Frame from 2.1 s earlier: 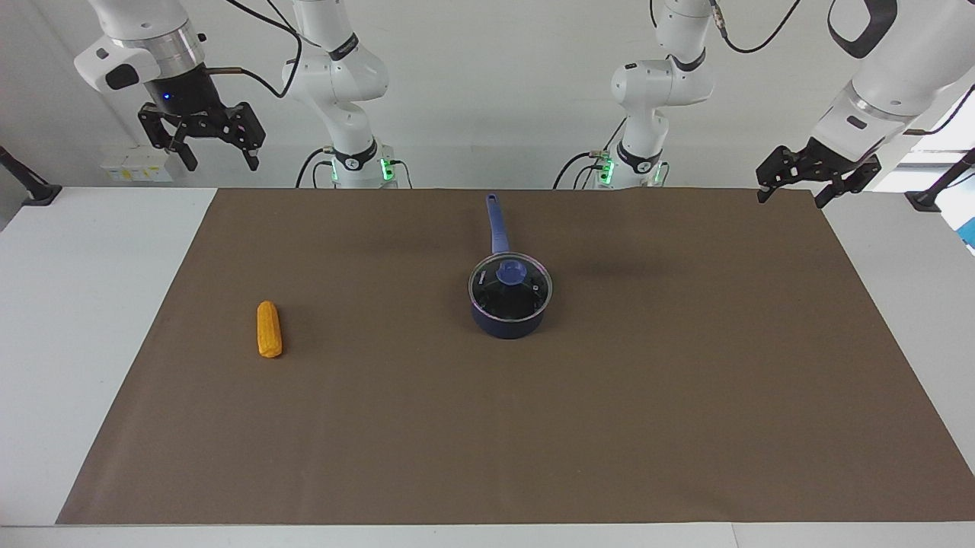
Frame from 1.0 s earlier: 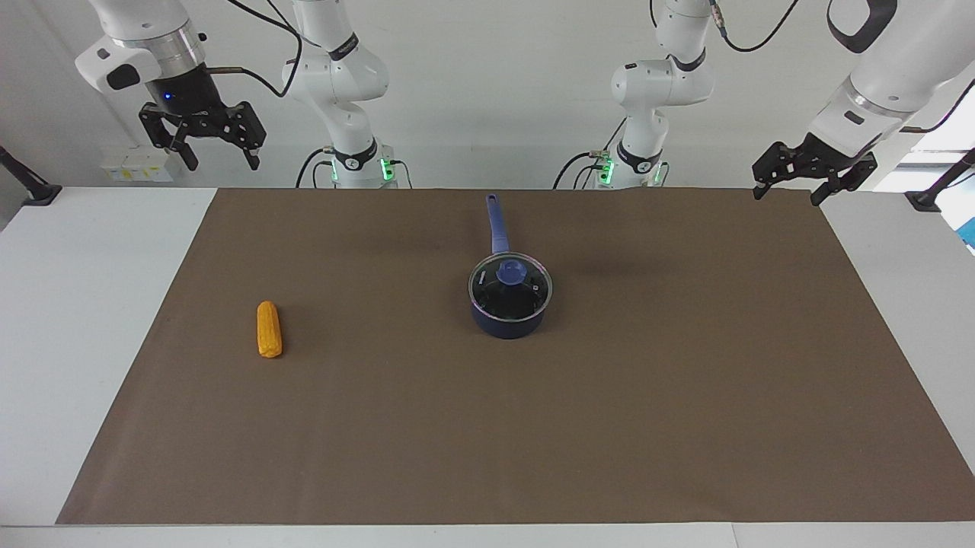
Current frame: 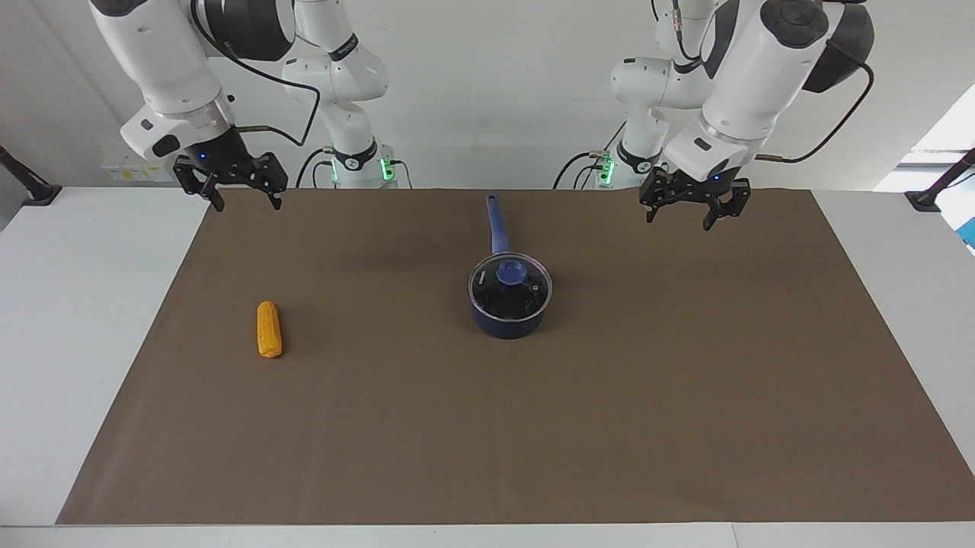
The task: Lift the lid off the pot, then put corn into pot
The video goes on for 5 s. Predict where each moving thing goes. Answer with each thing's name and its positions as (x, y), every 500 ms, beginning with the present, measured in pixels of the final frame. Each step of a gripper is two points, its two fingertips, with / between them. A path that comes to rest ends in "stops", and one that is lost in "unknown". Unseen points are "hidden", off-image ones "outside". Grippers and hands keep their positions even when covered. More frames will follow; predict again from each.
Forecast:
yellow corn cob: (270, 329) (270, 329) (270, 329) (270, 329) (269, 330) (265, 328) (263, 307) (290, 281) (378, 270) (463, 267) (499, 272)
glass lid with blue knob: (510, 285) (510, 285) (510, 285) (510, 285) (510, 285) (511, 284) (518, 282) (551, 279) (635, 285) (702, 294) (736, 289)
robot's left gripper: (630, 221)/(681, 229) (571, 235)/(619, 248) (517, 255)/(561, 267) (490, 269)/(532, 280) (490, 277)/(532, 287) (497, 280)/(525, 287) (503, 275)/(525, 280) (548, 276)/(573, 278) (641, 287)/(666, 284) (707, 293)/(731, 293) (746, 277)/(769, 279)
robot's right gripper: (229, 225)/(281, 223) (243, 299)/(293, 294) (242, 333)/(289, 324) (243, 347)/(287, 334) (253, 346)/(283, 337) (259, 345)/(277, 339) (253, 310)/(273, 305) (285, 284)/(306, 280) (390, 270)/(410, 268) (470, 272)/(488, 270) (503, 283)/(520, 281)

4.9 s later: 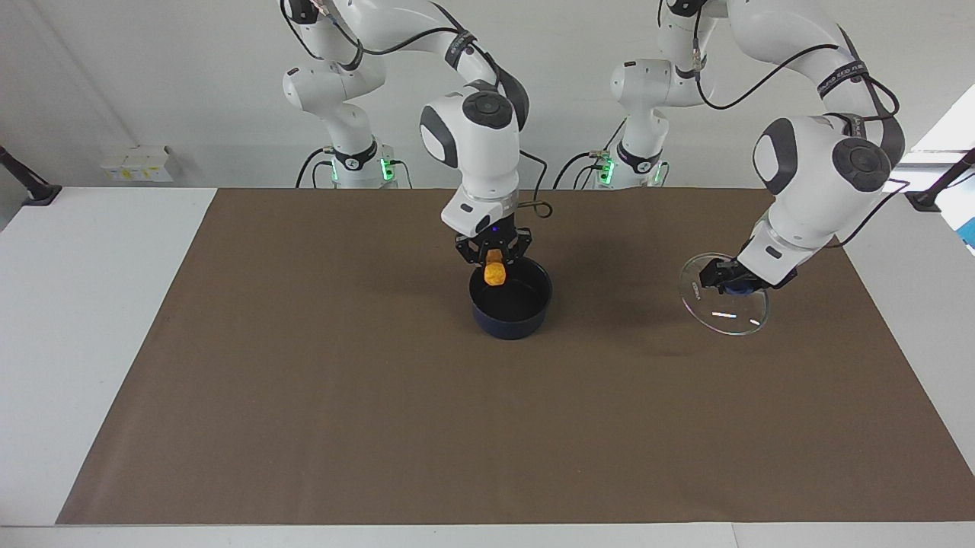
yellow corn cob: (495, 268) (515, 288) (509, 294) stops
glass lid with blue knob: (725, 294) (777, 271) stops
robot's left gripper: (738, 283)/(761, 285) (772, 268)/(793, 272) (780, 264)/(801, 269) (785, 260)/(826, 270) (780, 274)/(824, 281) (737, 277)/(783, 283) (718, 261)/(767, 268) (718, 238)/(768, 242) (727, 213)/(777, 215) (736, 190)/(788, 193) (736, 190)/(789, 193)
robot's right gripper: (501, 279)/(519, 277) (505, 292)/(522, 291) (498, 297)/(517, 295) (503, 304)/(523, 302) (493, 304)/(532, 299) (449, 292)/(494, 290) (374, 261)/(425, 262) (310, 209)/(365, 212) (257, 177)/(312, 182) (205, 142)/(261, 147) (216, 164)/(271, 167)

